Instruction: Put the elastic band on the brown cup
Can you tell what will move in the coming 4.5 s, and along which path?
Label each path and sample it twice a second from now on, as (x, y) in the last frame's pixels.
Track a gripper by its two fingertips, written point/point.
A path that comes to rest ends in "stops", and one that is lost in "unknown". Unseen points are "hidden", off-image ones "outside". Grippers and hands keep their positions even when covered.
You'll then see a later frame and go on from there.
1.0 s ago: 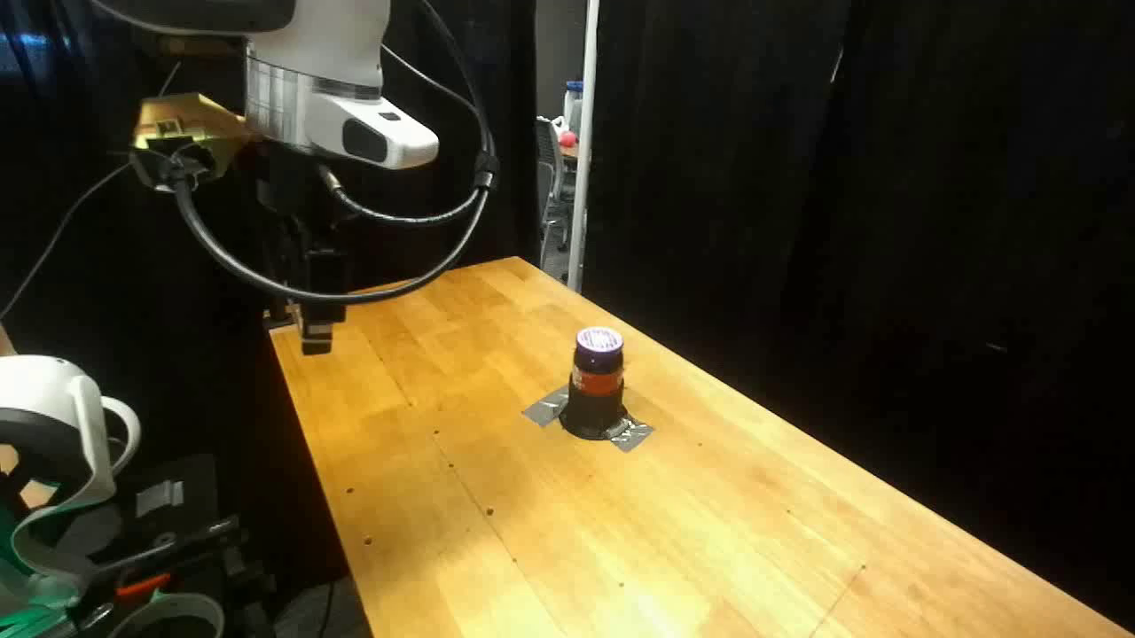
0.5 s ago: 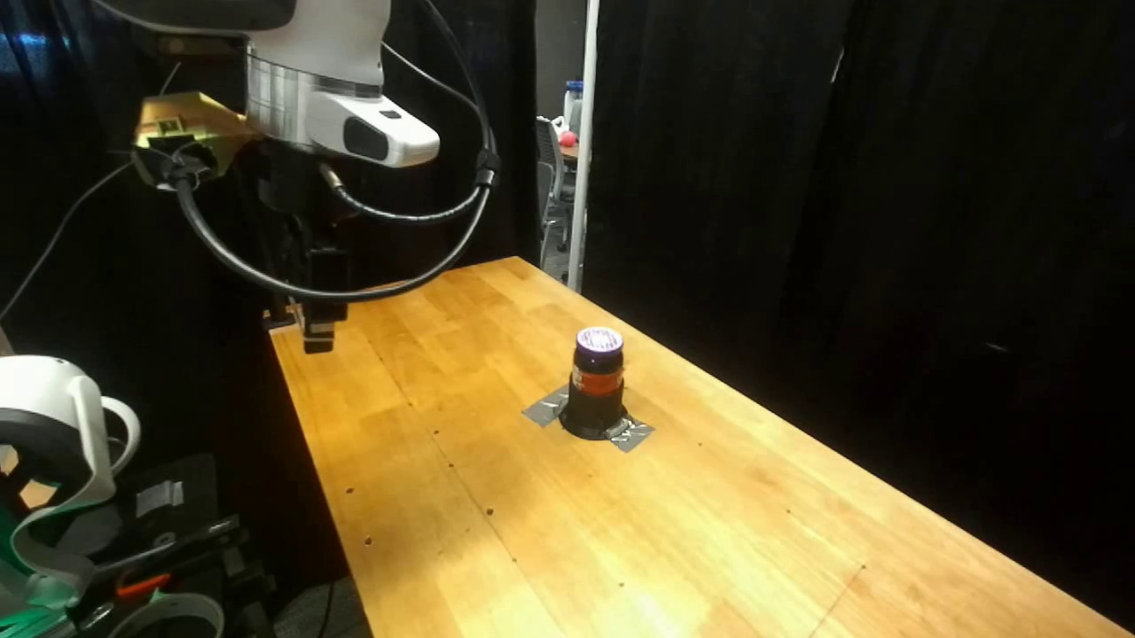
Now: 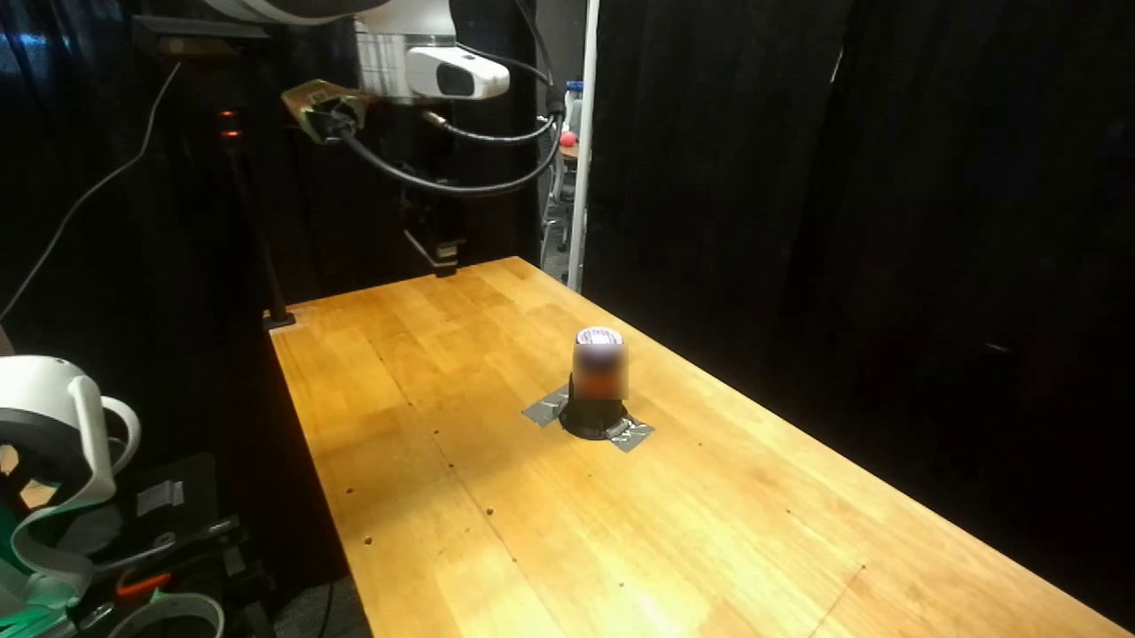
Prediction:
thin elastic band: (426, 252) (550, 258) (618, 307) (616, 333) (605, 347) (594, 355) (582, 364) (590, 368) stops
gripper: (448, 273)/(421, 244) (575, 268)/(544, 253) (644, 324)/(611, 302) (634, 353)/(602, 326) (616, 370)/(586, 341) (606, 375)/(578, 343) (585, 389)/(562, 352) (579, 394)/(565, 365) (569, 368)/(568, 364) (558, 330)/(555, 326)

